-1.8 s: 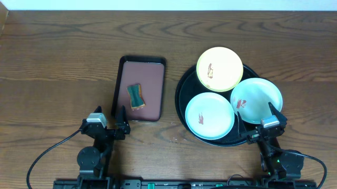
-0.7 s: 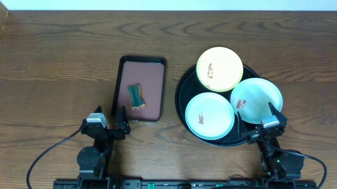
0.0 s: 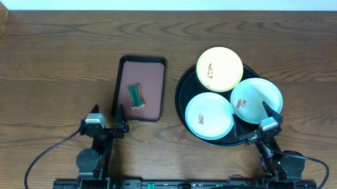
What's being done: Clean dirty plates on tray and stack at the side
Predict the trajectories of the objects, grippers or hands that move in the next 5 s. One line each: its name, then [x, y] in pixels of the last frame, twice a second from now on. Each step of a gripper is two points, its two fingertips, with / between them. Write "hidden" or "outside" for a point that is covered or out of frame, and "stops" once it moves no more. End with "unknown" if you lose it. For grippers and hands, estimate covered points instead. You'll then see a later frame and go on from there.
green and orange sponge: [136, 97] [136, 97] [136, 97] [136, 97] [136, 98] [136, 98] [138, 102] [140, 104] [149, 100] [159, 95] [178, 97]
robot's left gripper: [98, 104]/[121, 105] [103, 91]/[125, 94] [118, 91]/[137, 85] [132, 103]/[144, 101] [135, 106]/[138, 105] [126, 86]/[138, 84] [136, 92]/[137, 92] [134, 98]/[146, 98] [139, 106]/[140, 106] [152, 90]/[153, 90] [178, 92]/[180, 93]
robot's right gripper: [233, 114]/[261, 103] [238, 101]/[266, 86] [225, 70]/[244, 70] [210, 89]/[223, 88] [204, 94]/[217, 91] [204, 93]/[218, 90] [204, 94]/[218, 90] [205, 97]/[221, 93] [219, 107]/[233, 107] [227, 119]/[239, 121] [230, 119]/[235, 120]

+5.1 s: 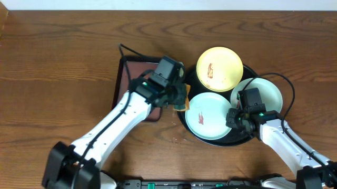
green and orange sponge: [182, 98] [198, 104] [204, 110] [206, 112] [208, 114] [193, 108] [205, 110] [195, 104] [178, 94] [141, 85] [130, 98]
light blue plate with red streak: [210, 116] [206, 112] [206, 112] [206, 112] [206, 112] [206, 111] [206, 111] [205, 111] [204, 111] [204, 111] [201, 105]
yellow plate: [220, 69] [225, 68] [225, 68] [226, 68] [226, 68] [226, 68] [226, 68] [226, 68] [225, 68] stops
robot's left gripper: [181, 94]/[182, 94] [198, 100]/[199, 100] [205, 107]/[206, 107] [189, 101]/[190, 101] [211, 110]/[212, 110] [187, 104]/[188, 104] [203, 103]/[204, 104] [199, 107]/[200, 107] [181, 98]/[182, 99] [137, 80]/[138, 80] [121, 89]/[137, 86]
robot's right gripper: [230, 118]/[234, 119] [229, 114]/[229, 114] [228, 115]/[228, 115] [228, 115]/[228, 115] [228, 115]/[228, 115] [228, 115]/[228, 115] [228, 115]/[228, 115] [228, 115]/[228, 115] [226, 115]/[226, 115] [226, 115]/[226, 115] [225, 103]/[225, 103]

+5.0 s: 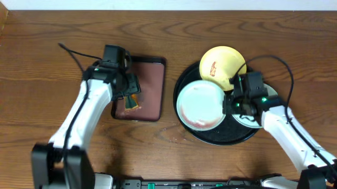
light blue plate with red streak: [201, 105] [179, 68] [144, 69] [138, 67] [137, 66] [141, 66] [145, 67] [165, 63] [196, 57] [252, 63] [311, 85]
robot's left gripper: [121, 89]/[137, 86] [109, 85]/[131, 82] [102, 97]/[125, 94] [101, 99]/[126, 96] [101, 100]/[126, 96] [101, 100]/[127, 96] [101, 100]/[127, 96] [101, 99]/[127, 96] [101, 97]/[127, 94] stops
robot's right gripper: [225, 103]/[225, 103] [206, 64]/[206, 64] [165, 59]/[165, 59] [154, 58]/[154, 58] [158, 57]/[158, 57] [158, 56]/[158, 56] [155, 59]/[155, 59] [160, 63]/[160, 63] [183, 64]/[183, 64] [295, 68]/[295, 68] outside

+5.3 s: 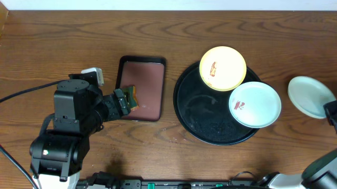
green and orange sponge: [130, 98] [130, 98] [130, 98] [130, 98] [130, 98] [130, 98] [130, 98] [135, 99] [140, 99] stops
light blue plate with red streak: [312, 97] [305, 102] stops
light blue plate with red blotches: [255, 104] [255, 104] [253, 105] [243, 108] [230, 110] [217, 111] stops
robot's left gripper: [102, 95]/[127, 92] [103, 95]/[129, 91] [103, 95]/[129, 91] [103, 95]/[129, 91] [103, 95]/[129, 91] [115, 91]/[139, 89] [120, 92]/[142, 89] [130, 94]/[137, 93] [139, 92]/[147, 91] [138, 104]/[148, 103] [138, 102]/[146, 101]
robot's right gripper: [332, 117]/[332, 117] [315, 90]/[325, 105] [280, 99]/[295, 106] [275, 113]/[275, 113] [253, 119]/[253, 119] [234, 111]/[241, 114] [235, 91]/[246, 92] [235, 95]/[246, 96] stops

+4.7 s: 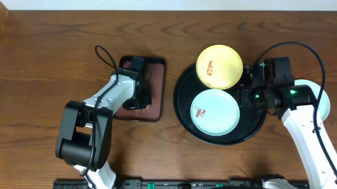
green and orange sponge: [139, 101] [142, 101] [141, 102] [141, 103] [141, 103] [141, 99] [173, 95] [205, 101] [205, 107] [203, 103] [213, 97]
robot's left gripper: [141, 106]/[142, 106] [134, 97]/[146, 95] [139, 97]/[140, 97] [131, 96]/[143, 95] [138, 104]/[139, 104] [136, 103]/[137, 103] [170, 89]/[171, 89] [209, 102]/[210, 102] [206, 107]/[207, 107] [194, 101]/[195, 102] [218, 93]/[218, 93]
robot's right gripper: [235, 95]/[246, 96] [235, 95]/[246, 96] [235, 95]/[246, 96] [235, 95]/[246, 96] [237, 94]/[249, 95] [236, 97]/[244, 98] [236, 110]/[237, 110] stops

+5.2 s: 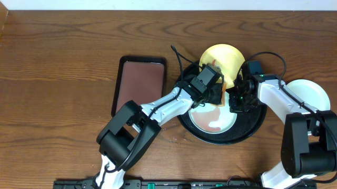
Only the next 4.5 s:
green and orange sponge: [219, 94] [199, 105] [203, 108] [217, 109] [207, 111] [184, 101] [157, 90] [139, 89] [137, 98] [137, 98]
light blue plate with red blotches: [213, 110] [213, 110] [213, 110] [213, 110] [212, 109] [210, 108] [210, 108] [209, 106] [199, 95] [180, 72]
robot's left gripper: [217, 93]/[218, 93] [195, 103]/[196, 103] [203, 105]/[204, 105] [222, 105]/[223, 105] [199, 117]/[200, 117] [189, 99]/[190, 99] [161, 72]/[162, 72] [132, 91]/[133, 91] [124, 87]/[143, 83] [120, 86]/[142, 82]
robot's right gripper: [235, 110]/[235, 110] [235, 110]/[235, 110] [235, 110]/[235, 110] [235, 110]/[235, 110] [235, 110]/[235, 110] [232, 110]/[232, 110] [233, 109]/[233, 109] [230, 106]/[230, 106] [227, 102]/[227, 102] [210, 61]/[210, 61]

